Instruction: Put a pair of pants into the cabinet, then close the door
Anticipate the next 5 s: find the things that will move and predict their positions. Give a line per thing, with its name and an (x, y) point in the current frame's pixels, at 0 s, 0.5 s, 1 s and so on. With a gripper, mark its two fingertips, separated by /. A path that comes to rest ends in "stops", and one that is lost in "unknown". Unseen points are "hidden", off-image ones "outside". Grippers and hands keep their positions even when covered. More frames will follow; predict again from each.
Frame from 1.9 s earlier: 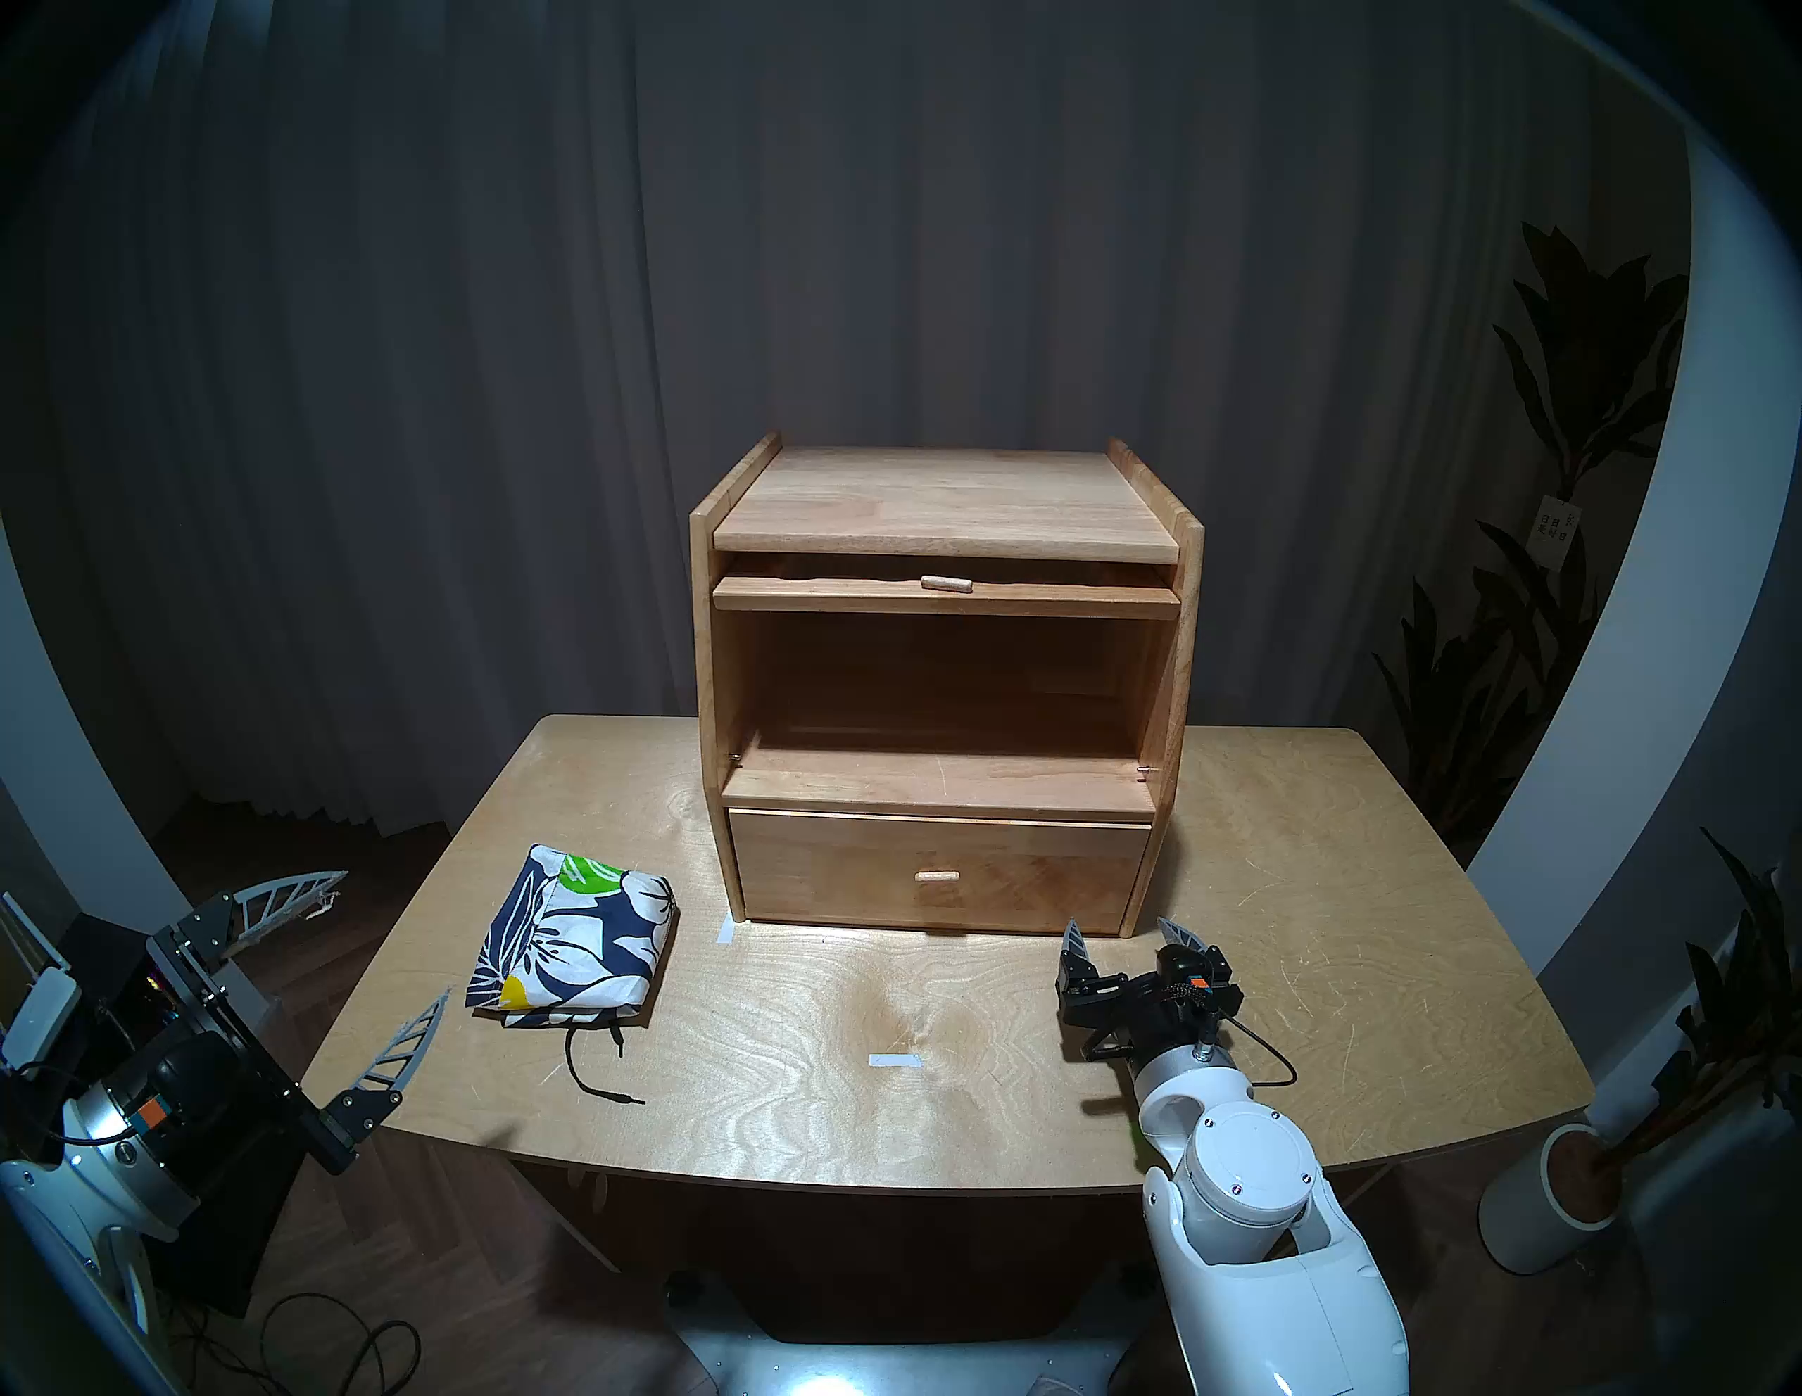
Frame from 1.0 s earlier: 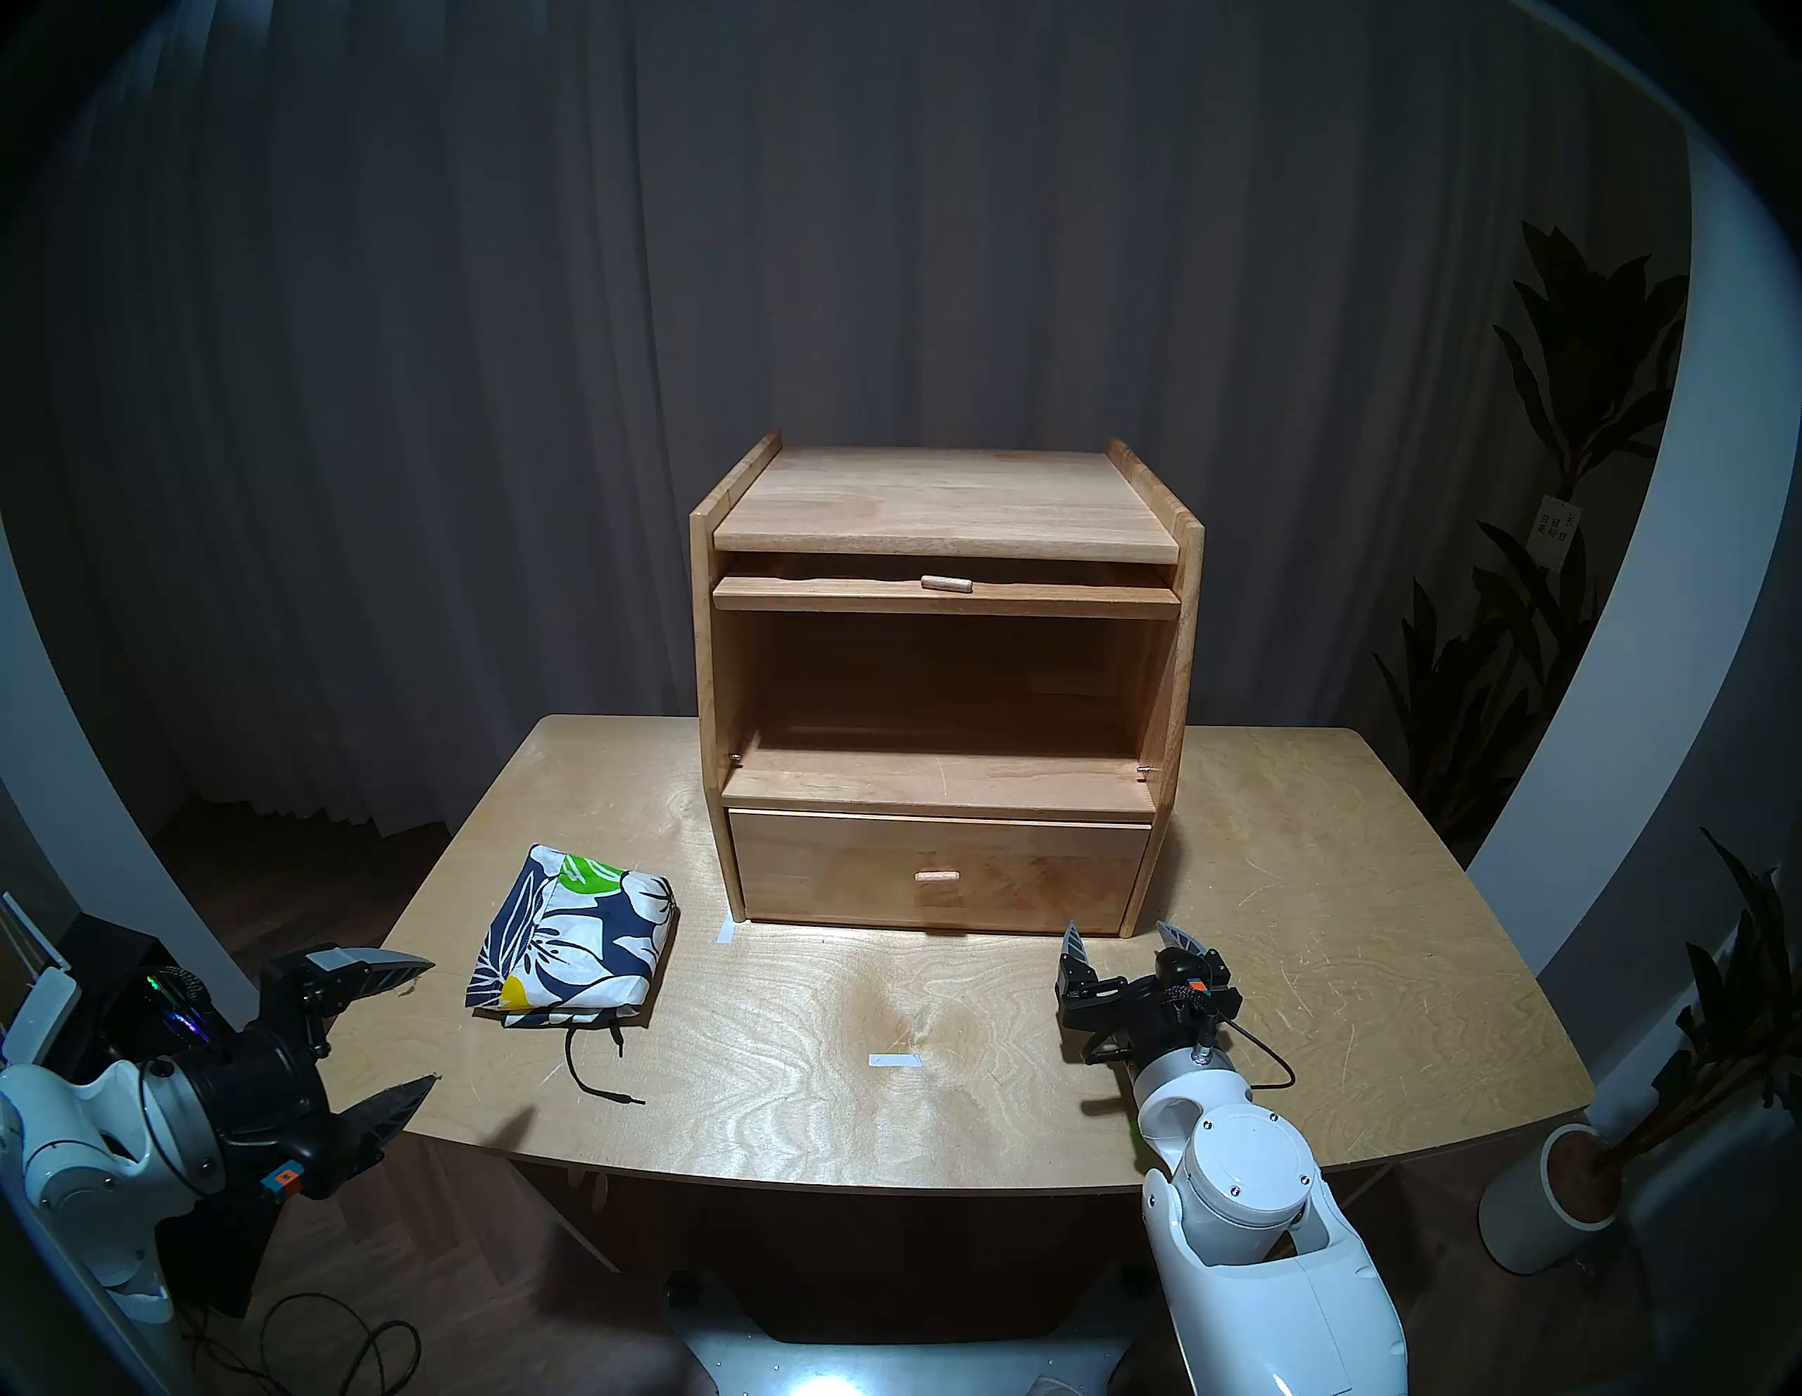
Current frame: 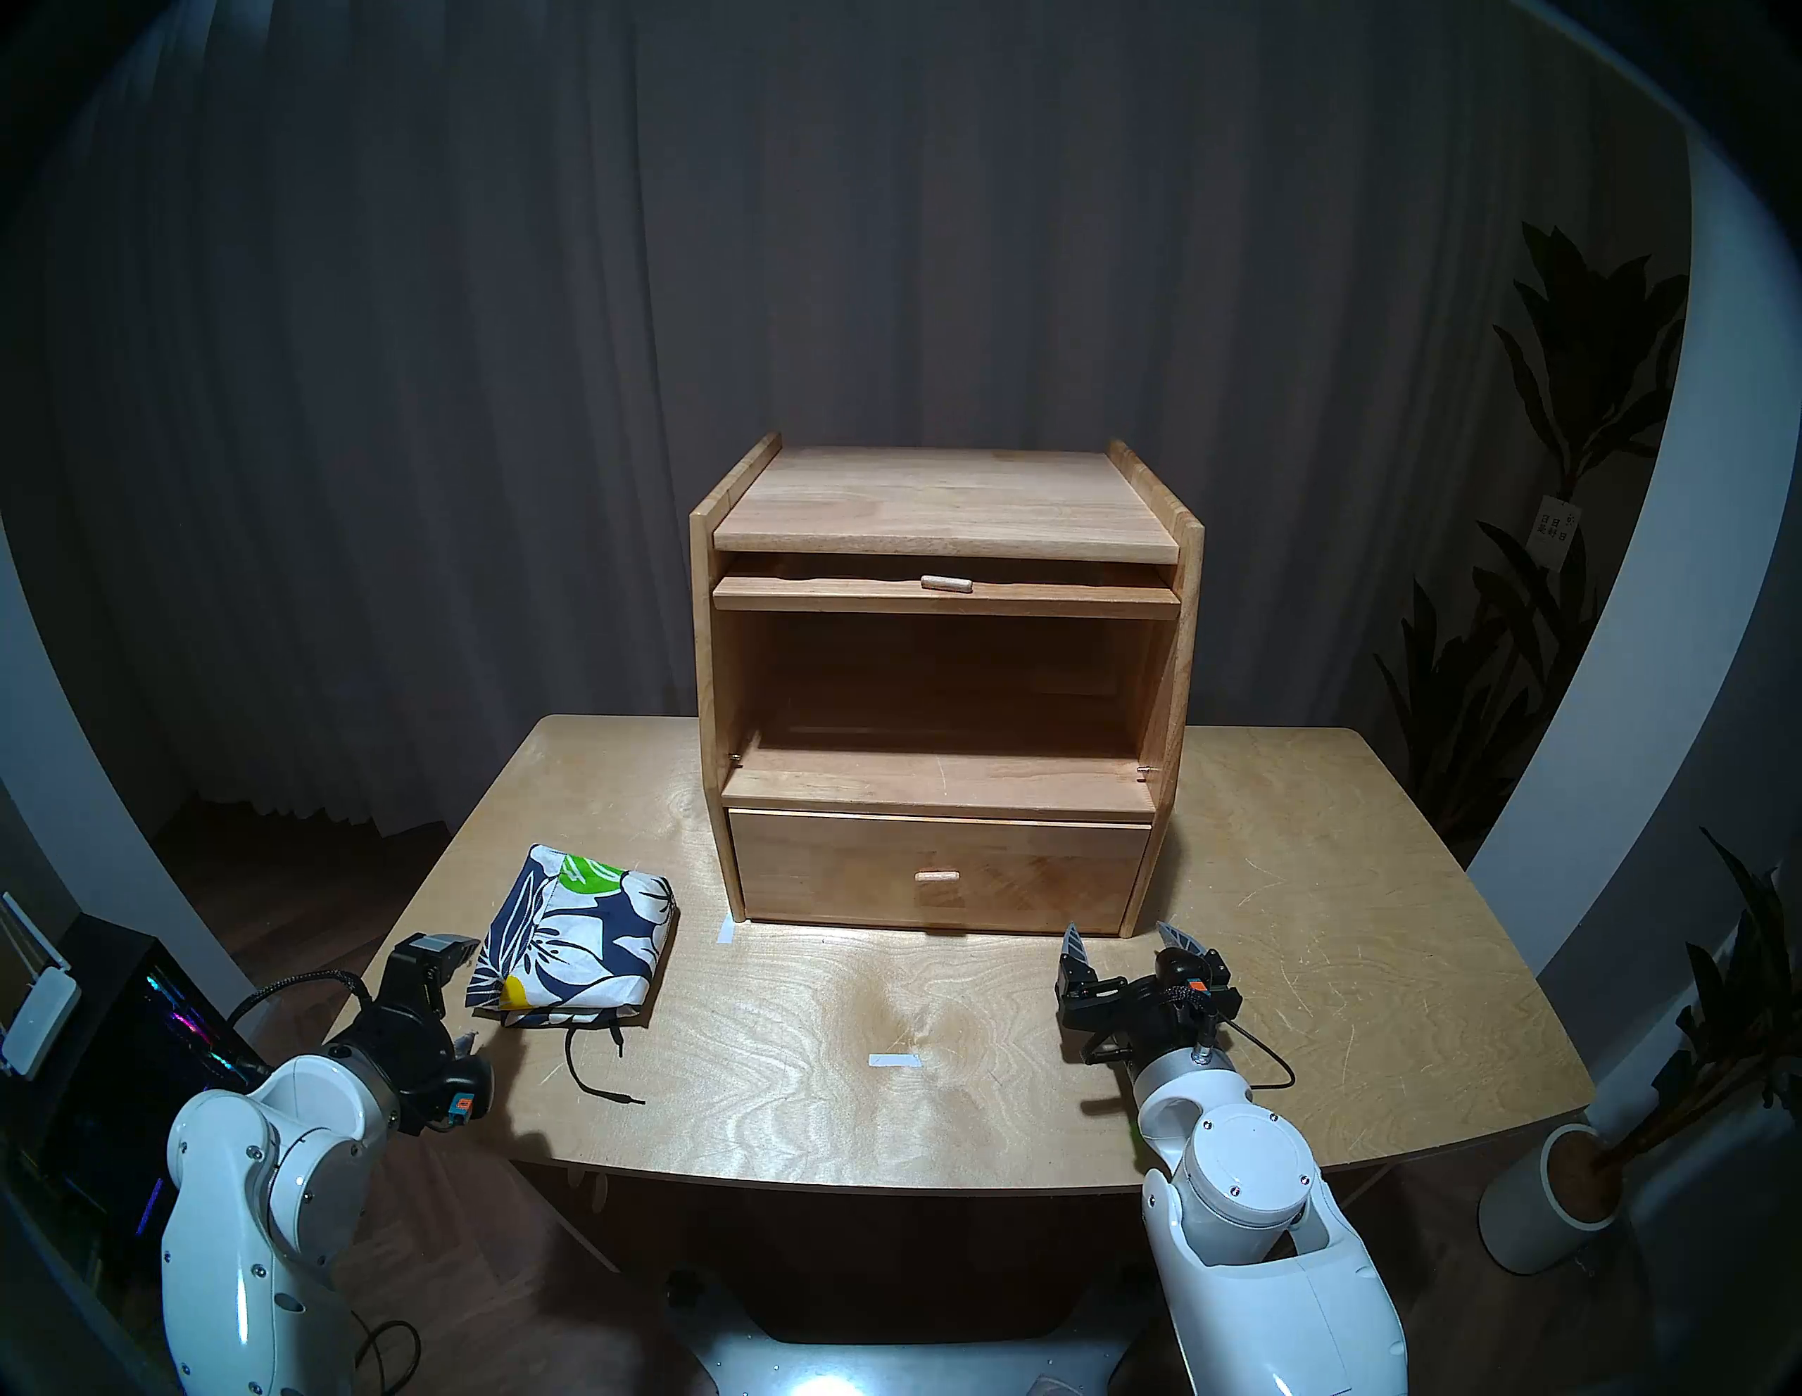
folded floral pants: (574, 934) (574, 934) (574, 934) (575, 933) (580, 925) (582, 904) (583, 846) (625, 776) (731, 774) (836, 771) (904, 735)
robot's left gripper: (474, 946)/(469, 1030) (481, 987)/(477, 1074) (569, 941)/(586, 1028) (534, 937)/(551, 1022) (562, 924)/(581, 1007) (565, 981)/(565, 983) (567, 870)/(569, 872) (536, 781)/(538, 783) (565, 776)/(568, 779) (730, 792)/(733, 796) (827, 750)/(829, 753)

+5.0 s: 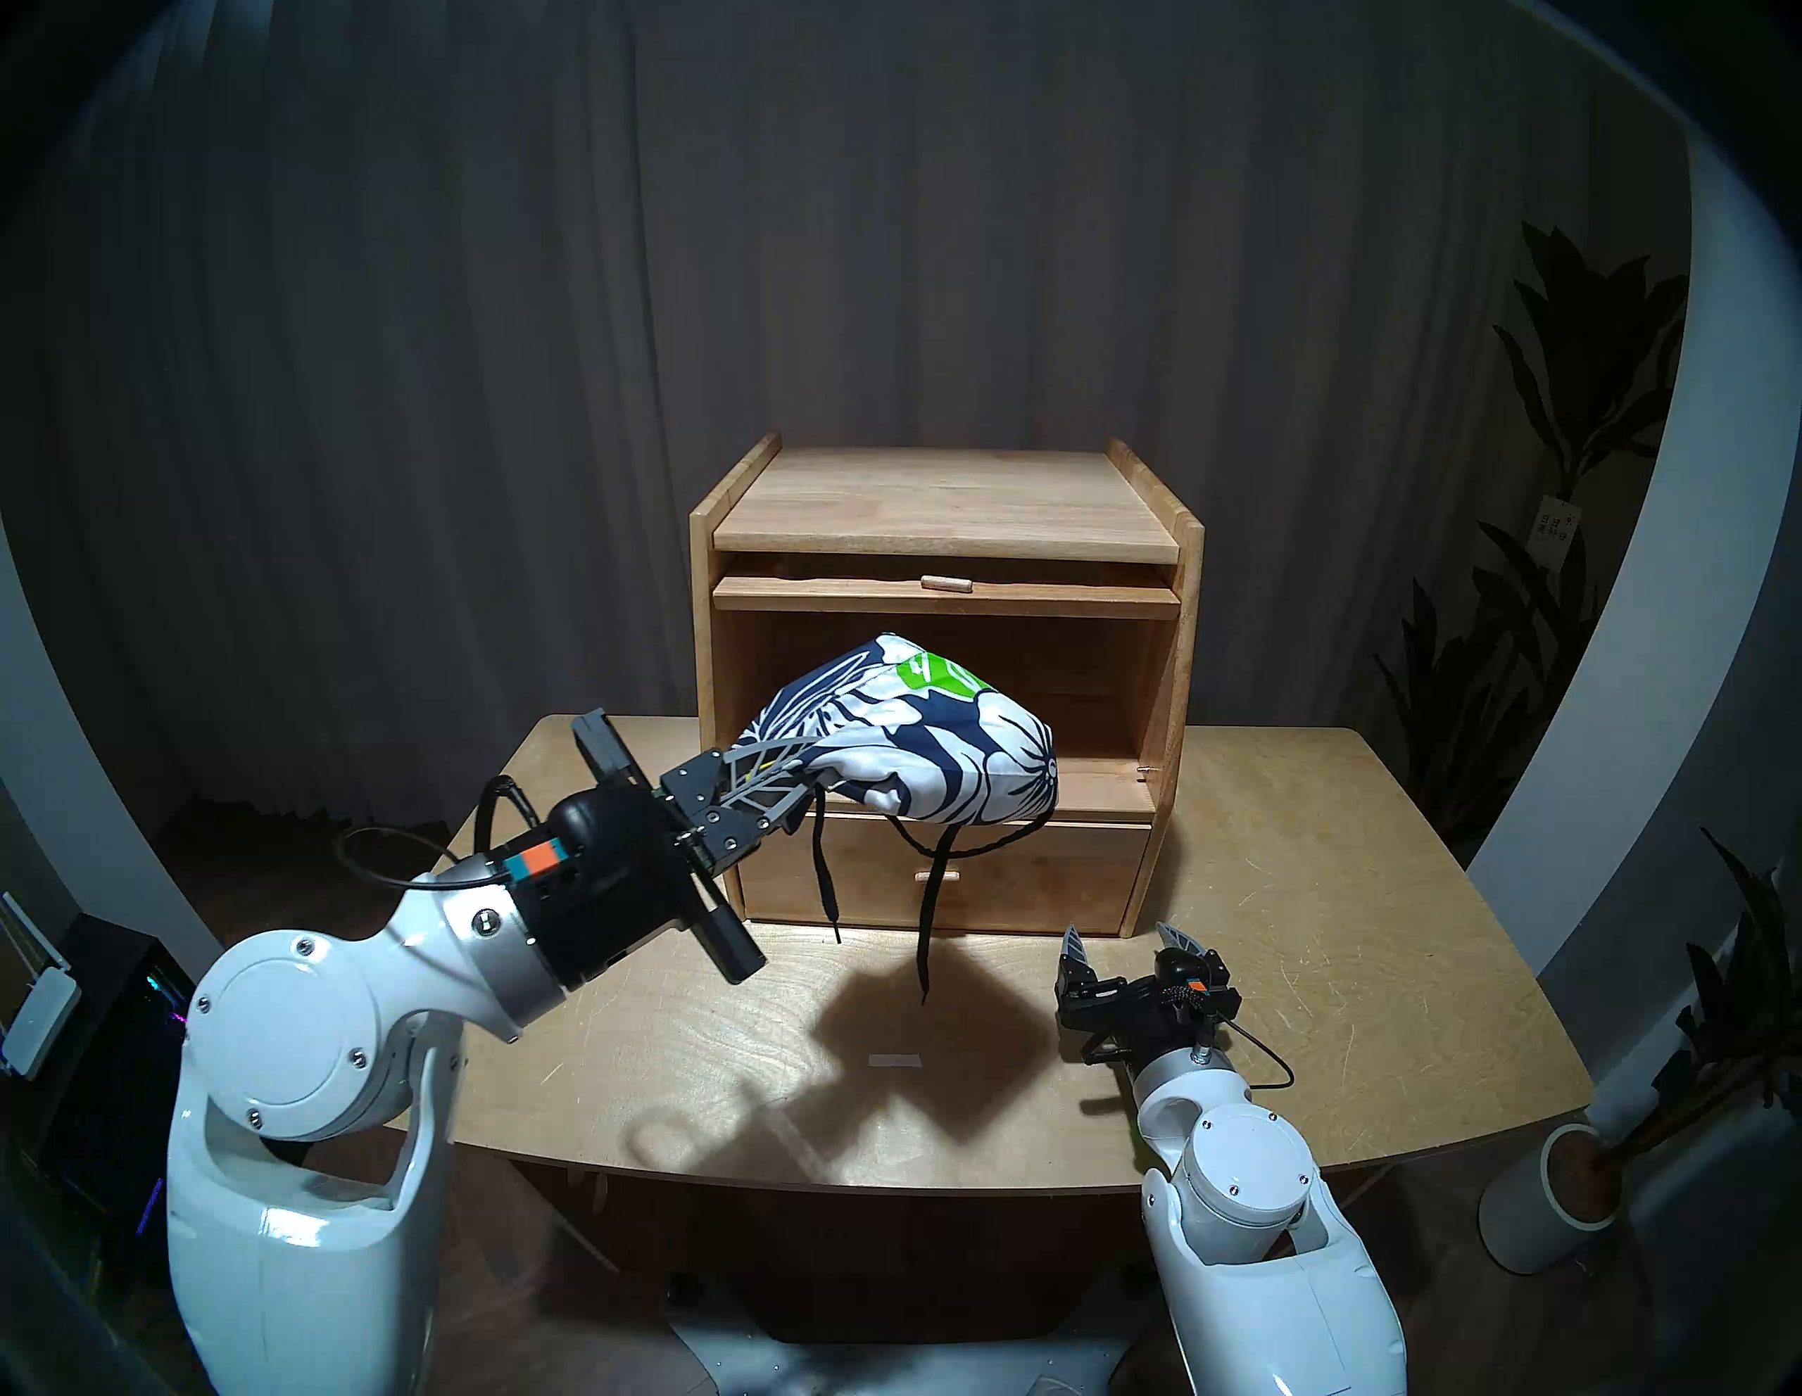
folded floral pants: (904, 735) (905, 724) (906, 712) (912, 704) (899, 690) (918, 680) (933, 686) (948, 693) (956, 695) stops
robot's left gripper: (827, 750)/(829, 753) (861, 754)/(863, 757) (850, 738)/(851, 740) (871, 697)/(873, 699) (860, 690)/(862, 692) (891, 676)/(893, 678) (891, 655)/(893, 656) (977, 726)/(1051, 788) (959, 766)/(965, 768) (930, 766)/(932, 767) (914, 749)/(917, 750)

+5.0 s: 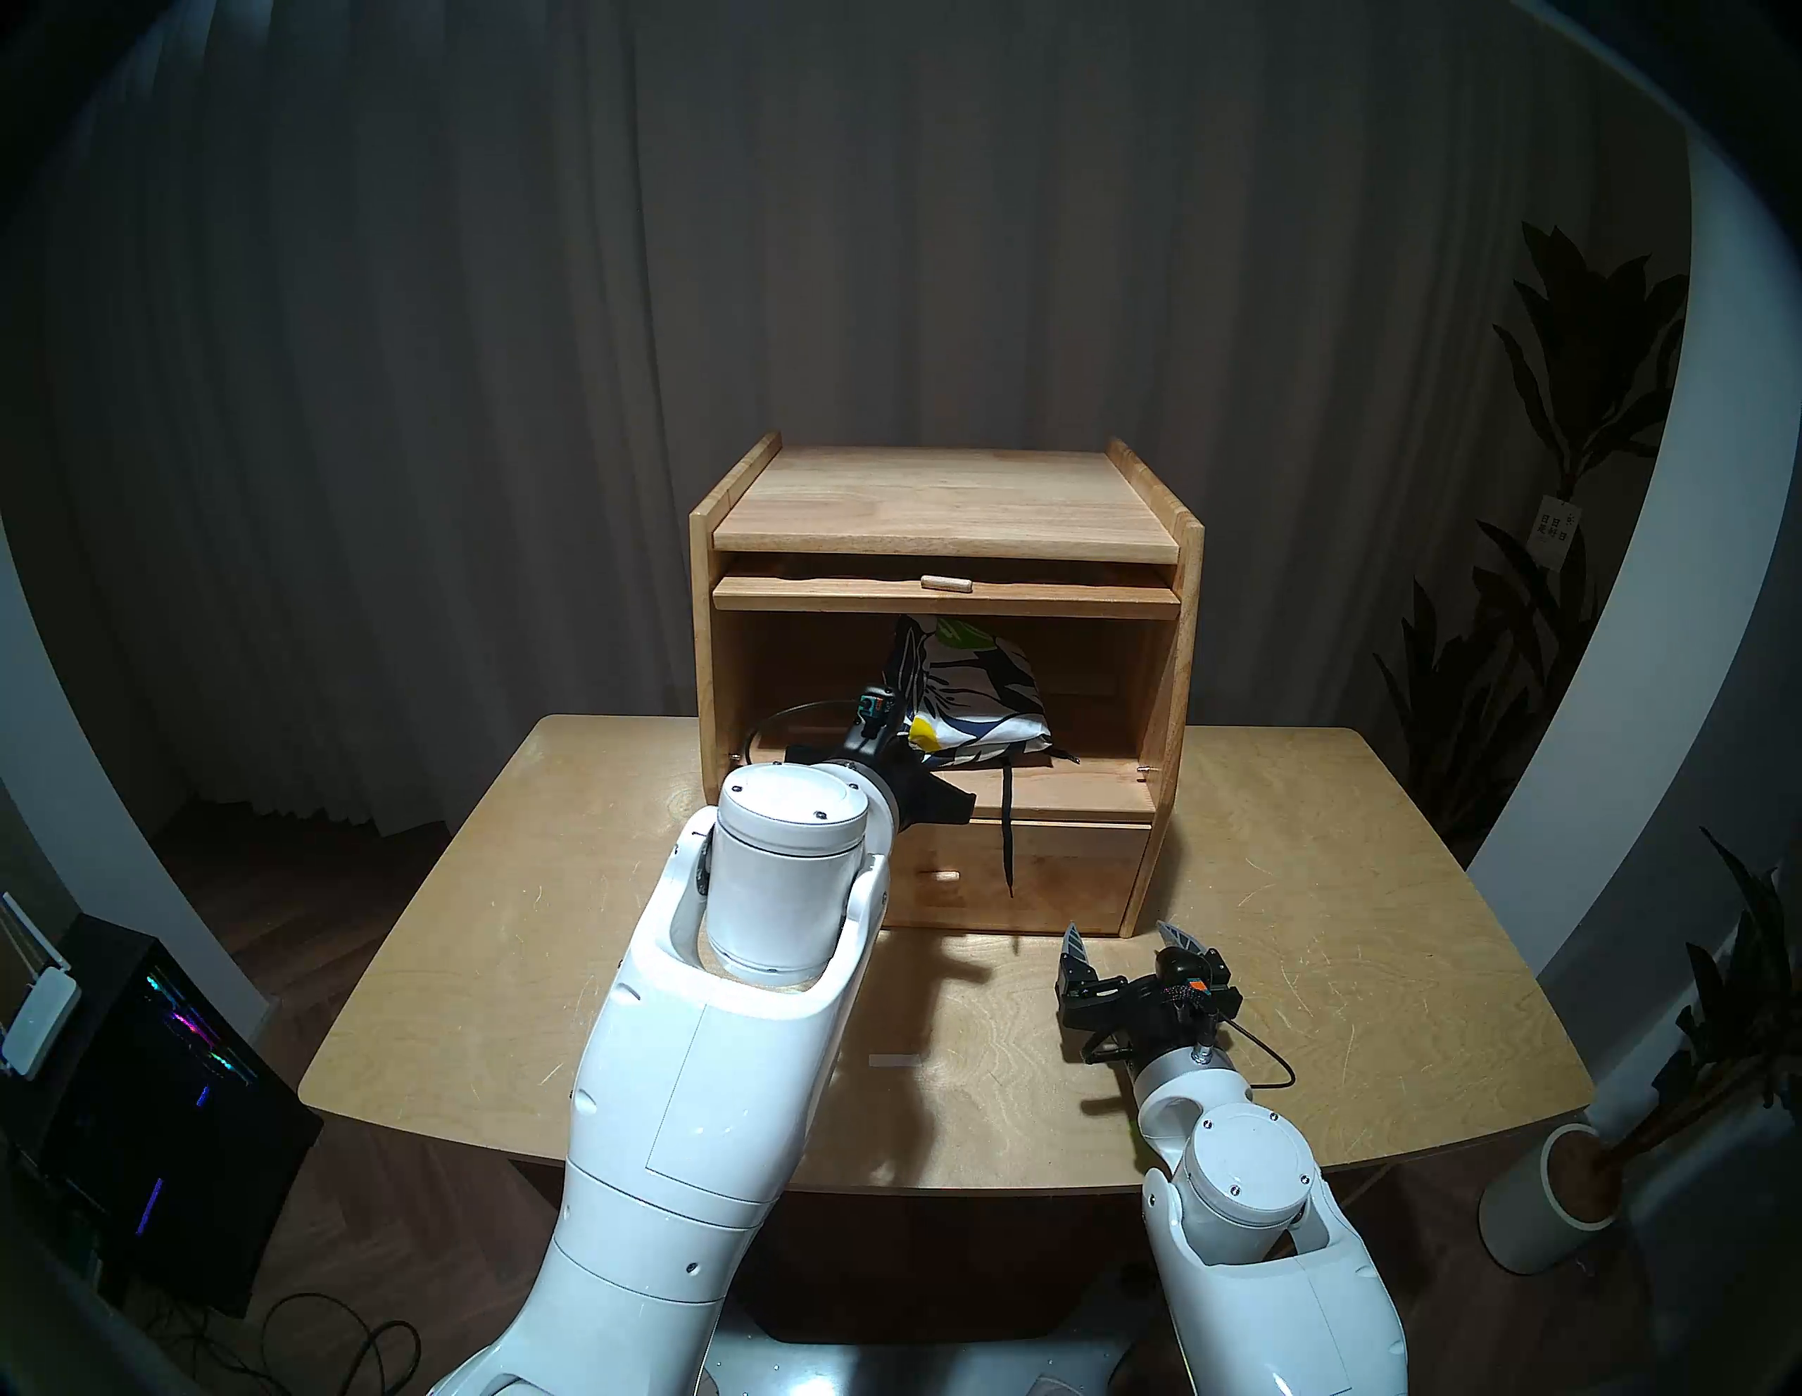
robot's left gripper: (914, 749)/(917, 750) (938, 739)/(940, 740) (903, 697)/(906, 697) (877, 698)/(879, 698) (893, 665)/(895, 665) (969, 753)/(1052, 779) (1037, 786)/(1039, 787) (1011, 792)/(1013, 793) (997, 765)/(1000, 767) (1012, 802)/(1014, 804) (960, 777)/(962, 778)

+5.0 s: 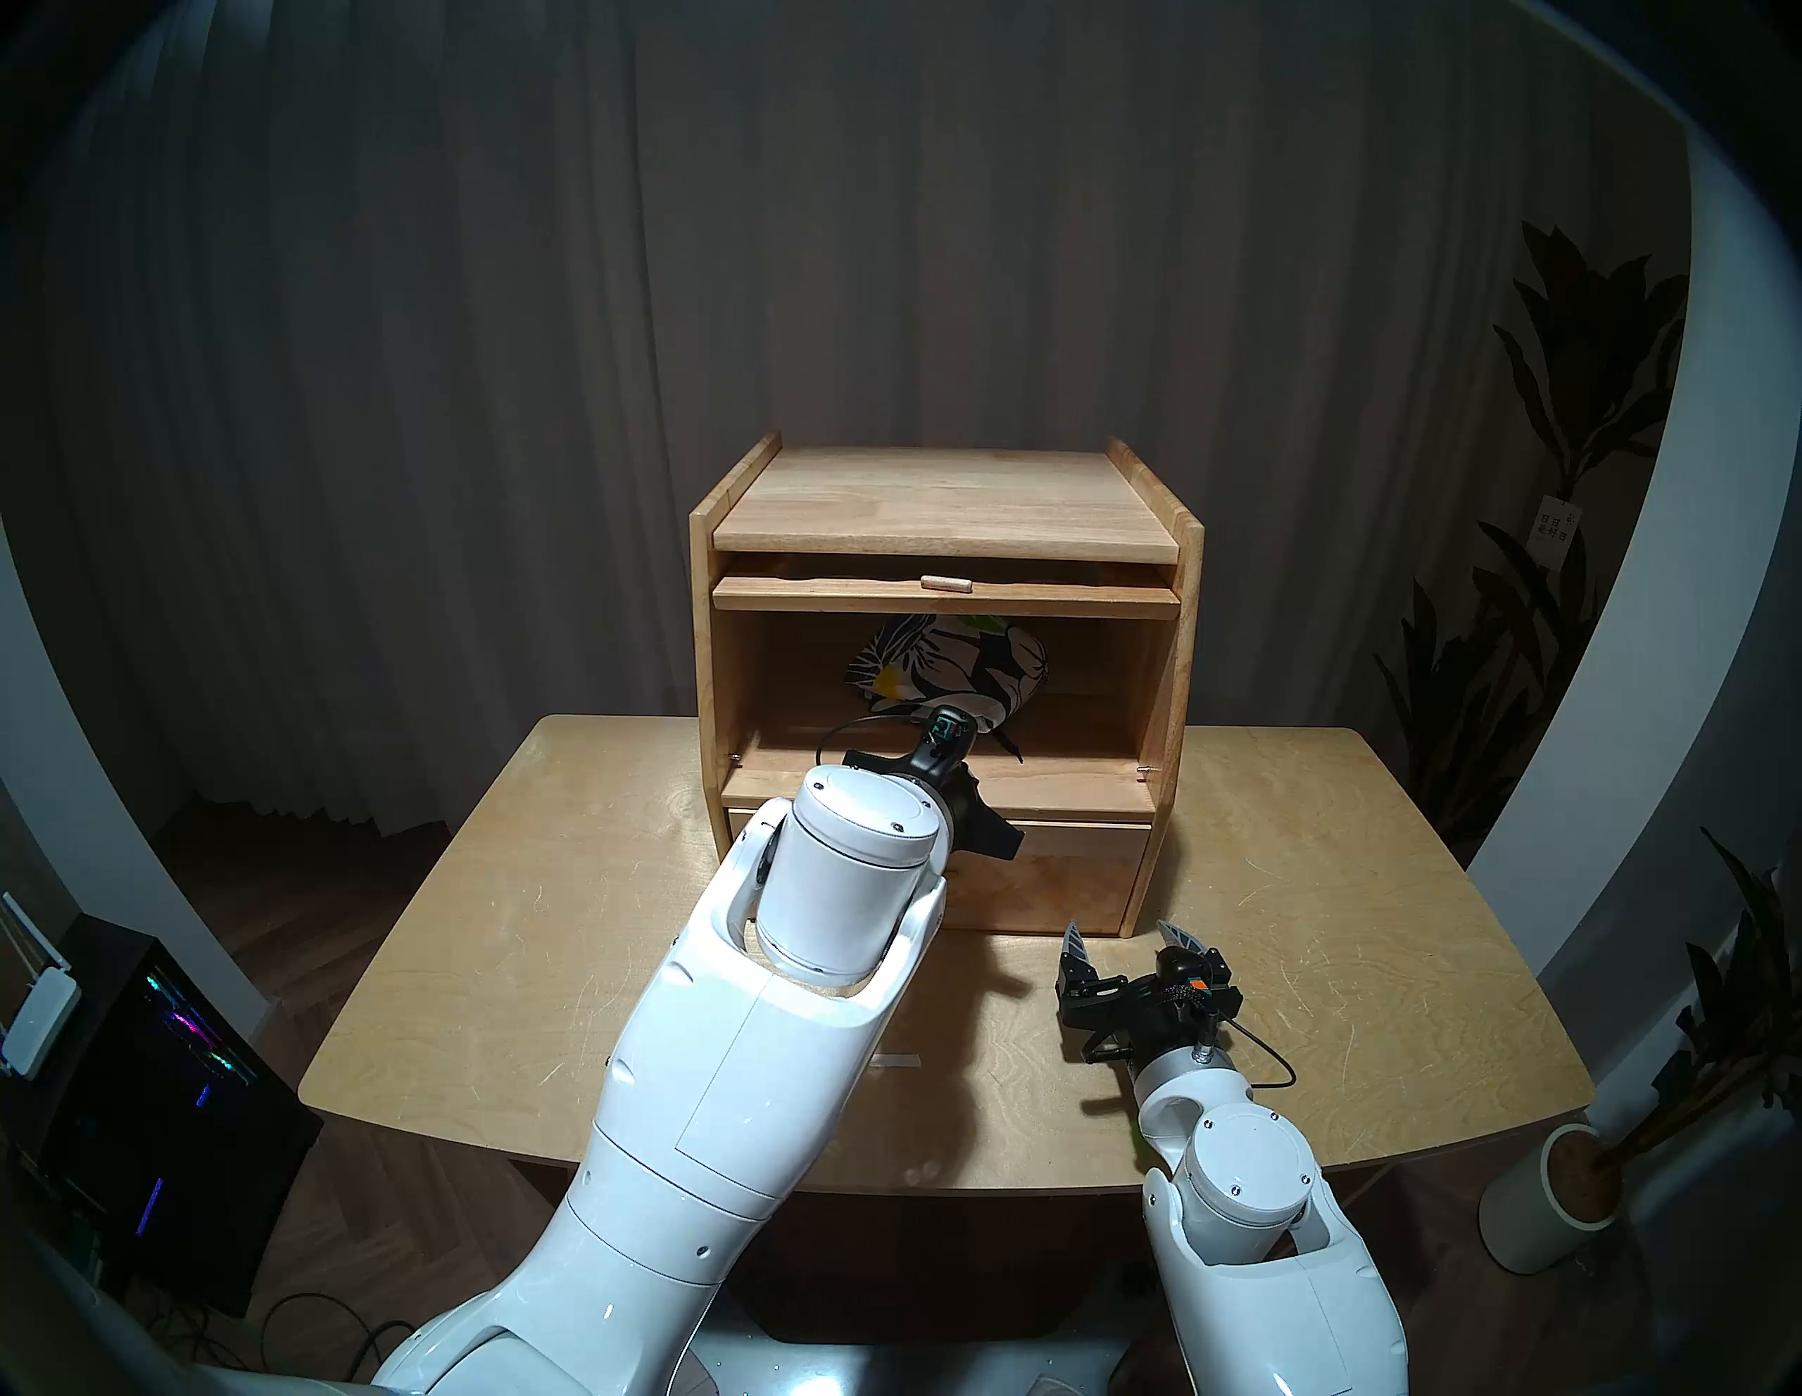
robot's left gripper: (960, 777)/(962, 778) (936, 768)/(938, 769) (868, 734)/(870, 735) (863, 726)/(865, 727) (848, 754)/(851, 755) (763, 742)/(766, 743) (767, 654)/(770, 655) (588, 540)/(591, 541) (442, 607)/(551, 628) (417, 656)/(523, 676) (401, 691)/(505, 713)
robot's right gripper: (1152, 923)/(1072, 925) (1152, 923)/(1072, 925) (1152, 923)/(1072, 925) (1152, 923)/(1072, 925) (1152, 924)/(1071, 925) (1151, 925)/(1071, 927) (1150, 929)/(1070, 931) (1155, 906)/(1074, 909) (1188, 782)/(1099, 806) (1211, 651)/(1117, 707) (1198, 527)/(1113, 620)

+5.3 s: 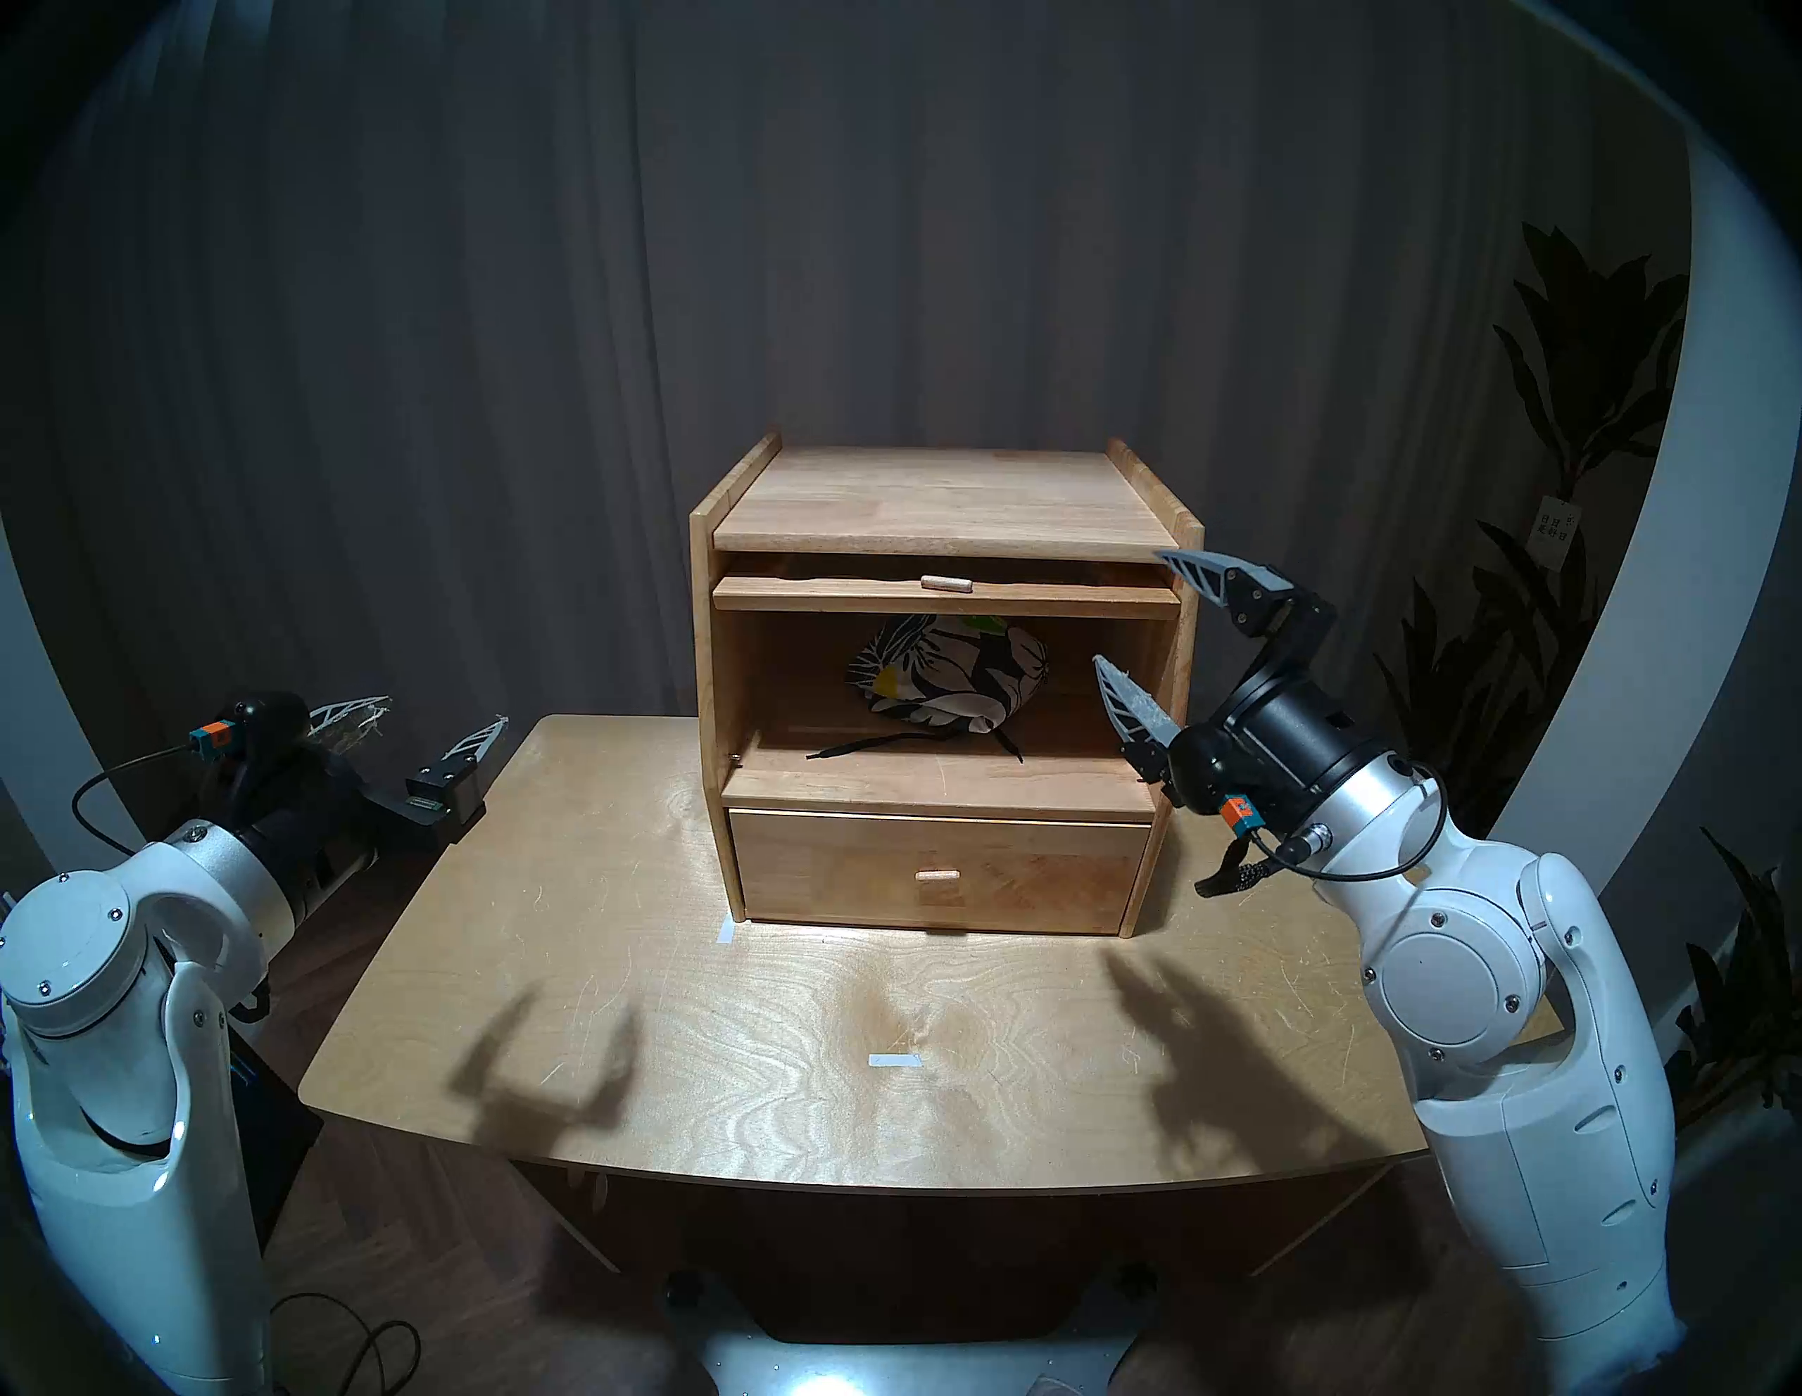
robot's left gripper: (390, 707)/(494, 730) (368, 725)/(469, 759) (362, 743)/(459, 786) (347, 767)/(435, 834) (335, 788)/(416, 874) (328, 794)/(405, 897) stops
robot's right gripper: (1154, 561)/(1102, 661) (1130, 647)/(1125, 738) (1157, 646)/(1110, 744) (1238, 589)/(1160, 676) (1156, 563)/(1117, 650) (1107, 594)/(1082, 671) (1104, 592)/(1072, 671) (1101, 590)/(1085, 674) (1070, 565)/(1054, 643) (1084, 561)/(1076, 582) (1094, 573)/(1088, 592)

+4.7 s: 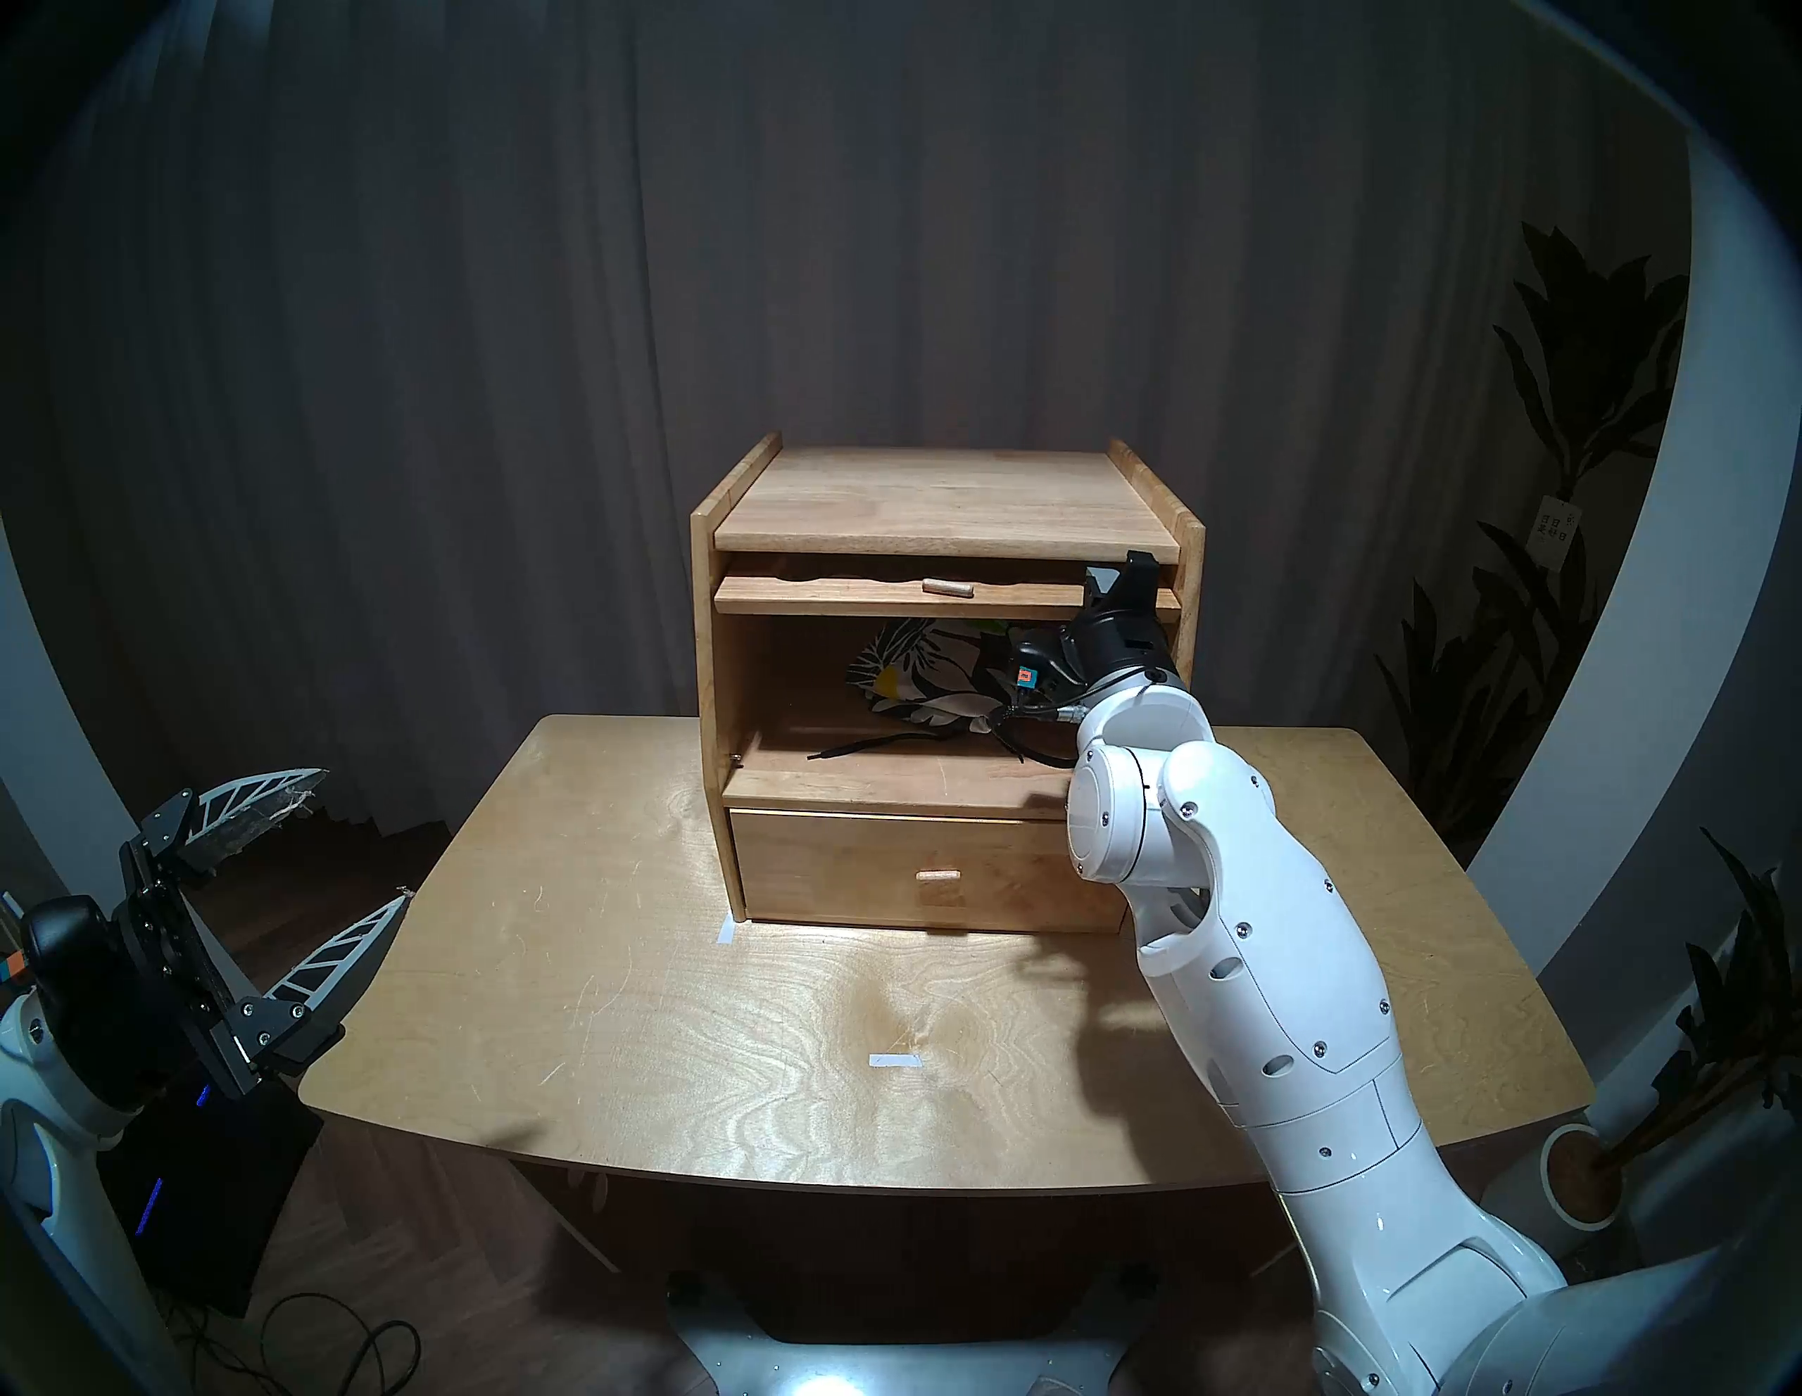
wood-framed cabinet door: (946, 588) (946, 588) (946, 586) (946, 585) (946, 585) (946, 585) (946, 585) (946, 590) (944, 598) (947, 615) (946, 639)
robot's right gripper: (1093, 565)/(1085, 585) (1083, 582)/(1079, 596) (1047, 612)/(1044, 622) (1038, 643)/(1027, 720) (979, 617)/(969, 702) (1028, 559)/(1016, 644) (1014, 569)/(1012, 586) (1019, 582)/(1018, 593) (1010, 602)/(1008, 614) (1027, 626)/(1025, 636) (1014, 690)/(1011, 700)

